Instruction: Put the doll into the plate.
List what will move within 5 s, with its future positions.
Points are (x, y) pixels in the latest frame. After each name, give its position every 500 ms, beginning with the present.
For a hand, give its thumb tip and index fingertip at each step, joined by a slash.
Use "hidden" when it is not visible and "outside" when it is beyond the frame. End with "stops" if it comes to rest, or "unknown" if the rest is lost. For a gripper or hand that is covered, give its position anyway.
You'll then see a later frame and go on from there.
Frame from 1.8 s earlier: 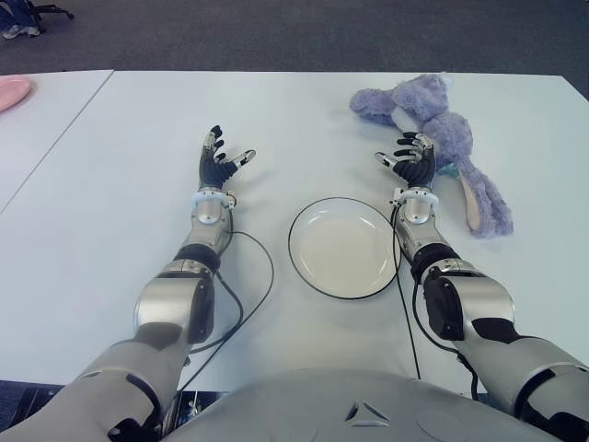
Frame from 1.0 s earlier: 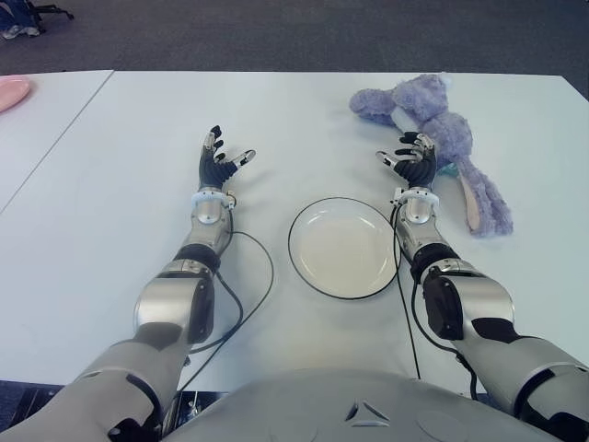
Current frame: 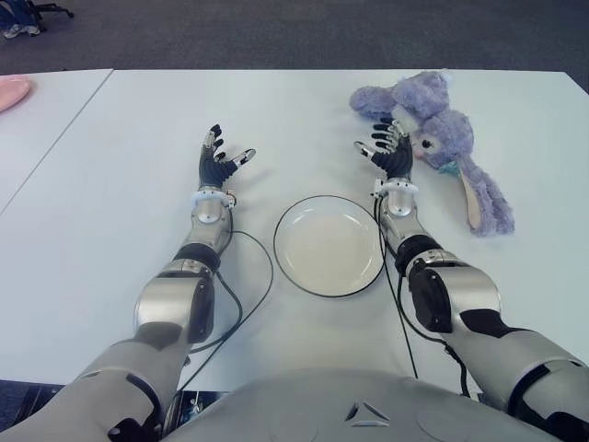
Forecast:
purple plush rabbit: (436, 133) (436, 133) (436, 133) (436, 133) (436, 133) (436, 133) (437, 134) (441, 137) (445, 138) (450, 138) (453, 137)
right robot hand: (355, 144)/(381, 120) (366, 110)/(395, 77) (366, 101)/(396, 58) (376, 94)/(408, 45) (391, 106)/(424, 50) (402, 151)/(418, 99) (406, 157)/(418, 110) (411, 164)/(421, 123) (419, 164)/(428, 127) (431, 159)/(440, 124) (441, 154)/(450, 122)

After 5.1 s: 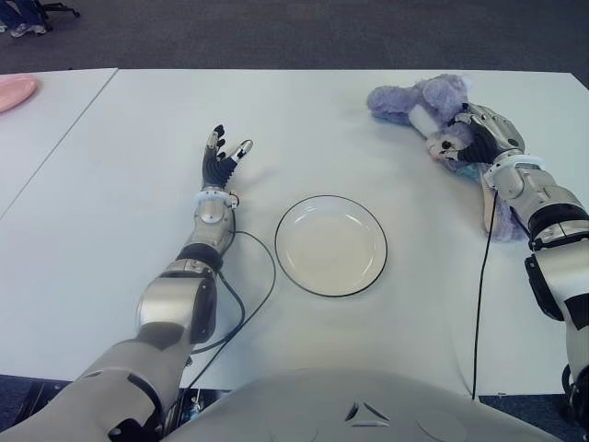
purple plush rabbit: (454, 137) (445, 148) (433, 160) (424, 163) (417, 171) (419, 172) (420, 171) (424, 168) (432, 153) (440, 143) (443, 141)
right robot hand: (442, 154)/(450, 122) (438, 137)/(440, 120) (421, 132)/(421, 122) (409, 140)/(406, 132) (364, 175)/(375, 157) (337, 213)/(349, 186) (335, 221)/(347, 193) (340, 210)/(351, 184) (352, 161)/(357, 120) (360, 122)/(367, 38) (380, 105)/(393, 9)

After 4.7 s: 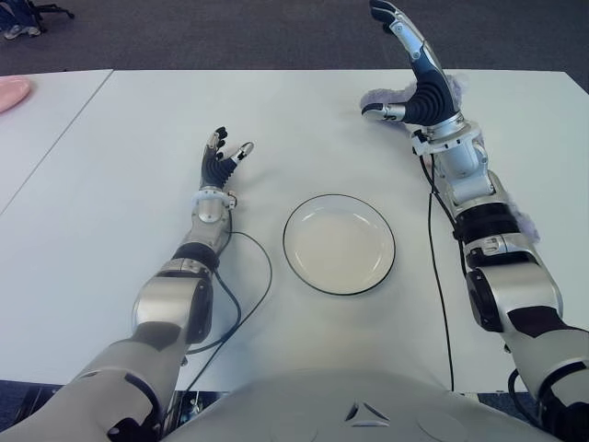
right robot hand: (363, 111)/(372, 4) (392, 101)/(407, 13) (422, 91)/(443, 21) (448, 88)/(475, 36) (460, 113)/(492, 73) (464, 138)/(497, 104) (465, 144)/(497, 111) (466, 145)/(496, 112) (466, 146)/(494, 112) (456, 149)/(486, 108) (443, 154)/(472, 110)

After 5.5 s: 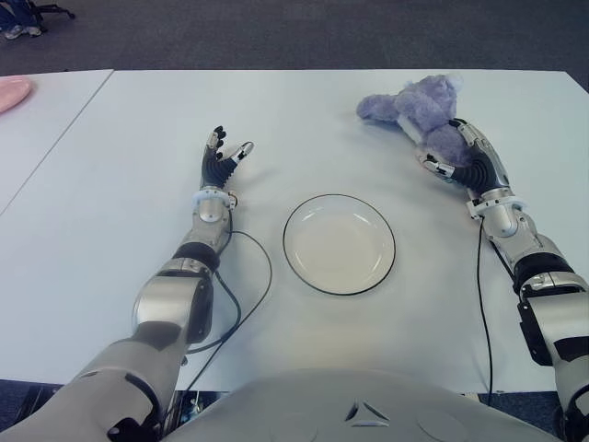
purple plush rabbit: (443, 141) (440, 141) (433, 144) (425, 150) (419, 155) (422, 157) (422, 158) (412, 165) (407, 166) stops
right robot hand: (423, 161)/(450, 122) (418, 166)/(442, 127) (413, 167)/(432, 134) (415, 158)/(428, 142) (421, 151)/(432, 143) (420, 147)/(435, 139) (417, 147)/(433, 138) (407, 156)/(422, 144) (404, 156)/(418, 143) (401, 148)/(414, 139) (397, 146)/(409, 138)

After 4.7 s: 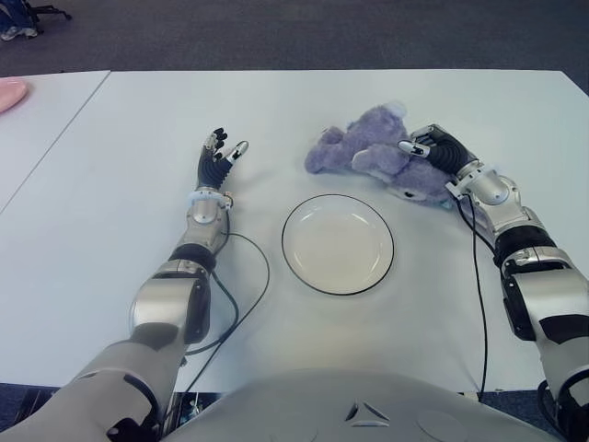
right robot hand: (399, 145)/(411, 137) (395, 148)/(408, 138) (391, 151)/(404, 140) (392, 148)/(401, 127) (396, 143)/(400, 104) (395, 145)/(406, 82) (392, 150)/(402, 94) (391, 160)/(397, 111) (384, 175)/(388, 128) (393, 179)/(398, 133) (402, 183)/(407, 139)

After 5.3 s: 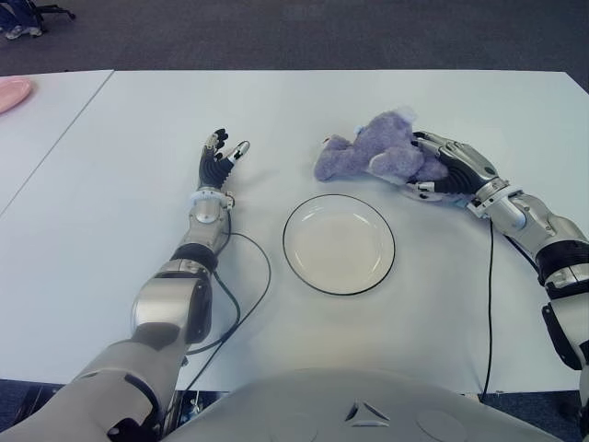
purple plush rabbit: (420, 168) (427, 172) (434, 176) (435, 177) (445, 183) (458, 190) (459, 192) (458, 192) (455, 193) (448, 182) (436, 162)
right robot hand: (408, 186)/(412, 142) (414, 192)/(418, 146) (422, 196)/(426, 149) (422, 197)/(428, 151) (435, 203)/(441, 160) (452, 211)/(457, 171) (454, 212)/(458, 174) (459, 206)/(458, 172) (460, 200)/(458, 168) (451, 187)/(452, 155) (437, 168)/(441, 134)

